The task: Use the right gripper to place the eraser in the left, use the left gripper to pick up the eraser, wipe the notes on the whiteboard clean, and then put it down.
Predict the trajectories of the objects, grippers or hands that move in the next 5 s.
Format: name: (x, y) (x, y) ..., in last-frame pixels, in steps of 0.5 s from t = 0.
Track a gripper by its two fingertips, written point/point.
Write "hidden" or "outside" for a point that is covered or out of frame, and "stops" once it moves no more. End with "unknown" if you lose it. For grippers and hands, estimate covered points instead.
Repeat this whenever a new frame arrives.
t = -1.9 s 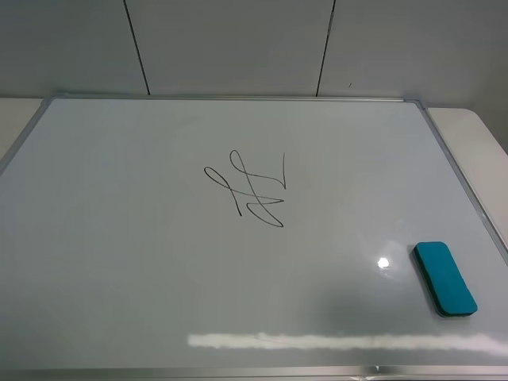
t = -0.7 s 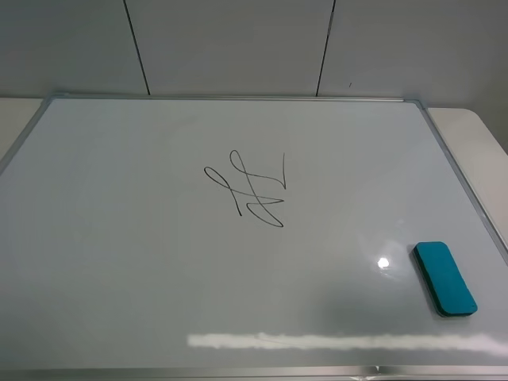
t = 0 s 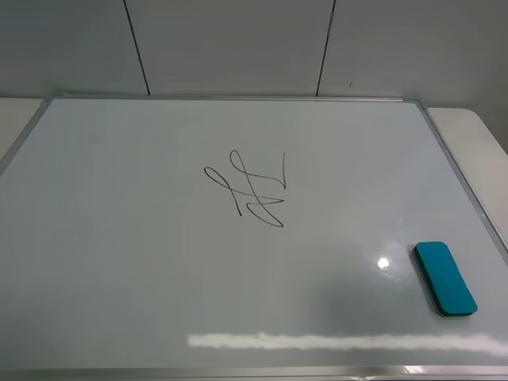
teal whiteboard eraser: (445, 279) (445, 279) (445, 279) (445, 279) (445, 279) (445, 279) (445, 279) (445, 278) (437, 275) (413, 271) (321, 259)
right gripper: outside outside outside outside outside (460, 259)/(505, 260) (455, 263)/(500, 264) (435, 271)/(478, 268) (421, 267)/(454, 262) (397, 264)/(430, 258) (306, 256)/(337, 248)

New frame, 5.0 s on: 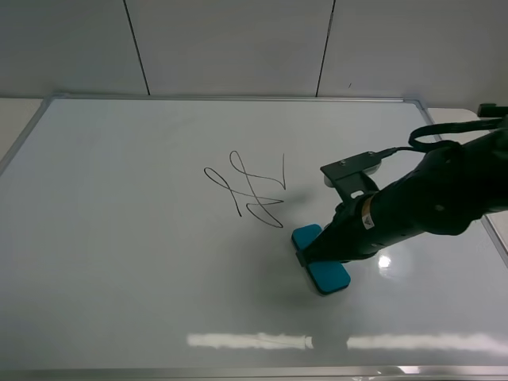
teal whiteboard eraser: (321, 259) (299, 258) (260, 263) (219, 264) (190, 256) (173, 249) (168, 245) stops
right gripper: (306, 256)/(337, 248) (283, 254)/(314, 246) (243, 259)/(275, 250) (200, 258)/(235, 251) (171, 247)/(205, 243) (154, 239)/(190, 237) (148, 231)/(189, 231) (139, 223)/(206, 220) (122, 221)/(221, 210) (124, 182)/(229, 154) (231, 17)/(310, 0)

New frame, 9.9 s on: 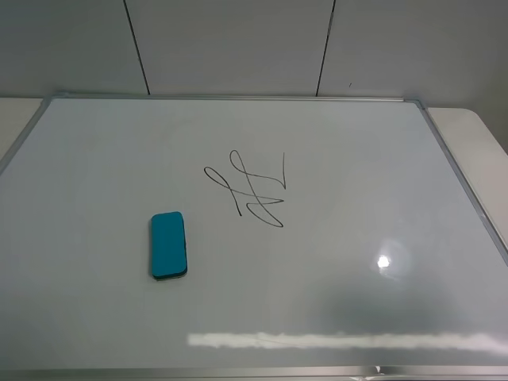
left gripper: outside outside outside outside (0, 210)/(62, 206) (52, 238)/(141, 232) (111, 224)/(191, 222) (117, 230)/(192, 227) (120, 236)/(192, 231) (122, 244)/(192, 237) (122, 247)/(191, 240)

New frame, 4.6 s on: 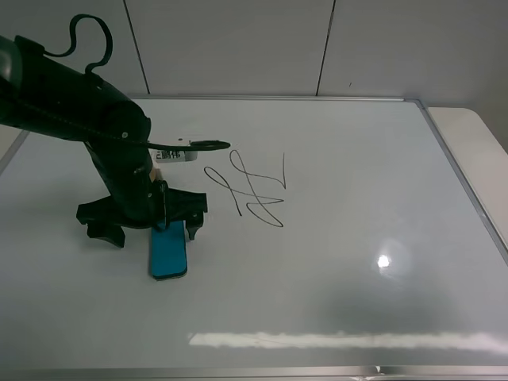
teal whiteboard eraser: (169, 245) (169, 245) (169, 245) (161, 246) (150, 240) (182, 200) (224, 199) (263, 221) (280, 225) (251, 195) (197, 162)
left gripper: (122, 246)/(191, 239) (123, 248)/(190, 240) (123, 250)/(189, 242) (135, 247)/(178, 241) (132, 238)/(167, 234) (165, 194)/(199, 195) (209, 191)/(240, 198) (251, 211)/(278, 223) (270, 215)/(294, 230) (239, 185)/(263, 199) (186, 154)/(208, 164)

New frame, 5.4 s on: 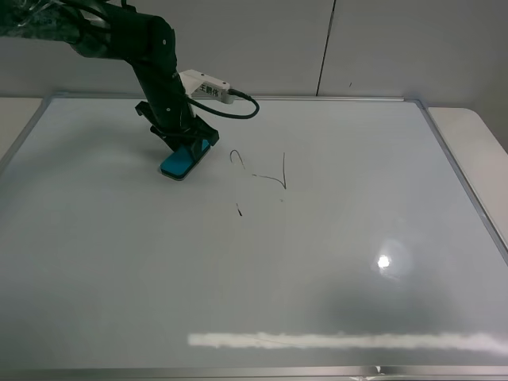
teal whiteboard eraser: (186, 158) (274, 205) (280, 218) (239, 185) (224, 177) (244, 193) (263, 207) (256, 205) (243, 204) (233, 200) (225, 192)
left gripper: (175, 150)/(197, 160) (263, 195)/(286, 210) (269, 207)/(292, 225) (228, 176)/(251, 189) (213, 168)/(235, 181) (234, 184)/(257, 198) (252, 197)/(276, 212) (244, 196)/(268, 210) (232, 194)/(256, 208) (221, 190)/(246, 204) (215, 182)/(238, 197)

